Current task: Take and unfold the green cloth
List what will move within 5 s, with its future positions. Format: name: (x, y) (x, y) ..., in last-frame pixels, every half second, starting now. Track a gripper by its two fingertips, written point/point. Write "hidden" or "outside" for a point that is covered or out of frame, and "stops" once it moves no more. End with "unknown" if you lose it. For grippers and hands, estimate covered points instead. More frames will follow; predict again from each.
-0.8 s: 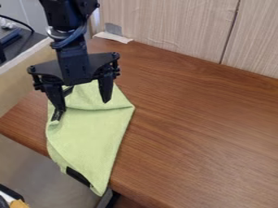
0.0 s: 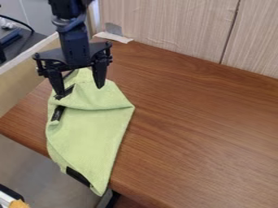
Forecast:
green cloth: (86, 128) (86, 128) (86, 128) (85, 126) (86, 126) (87, 125) (89, 119) (93, 111) (95, 111) stops
robot gripper: (60, 96)/(100, 88) (54, 97)/(88, 90) (51, 99)/(83, 93) (58, 102)/(79, 99) (64, 103)/(74, 102) (69, 98)/(76, 97) (85, 74)/(91, 73) (114, 49)/(120, 48) (120, 51)/(129, 51) (119, 60)/(133, 59) (114, 63)/(139, 59)

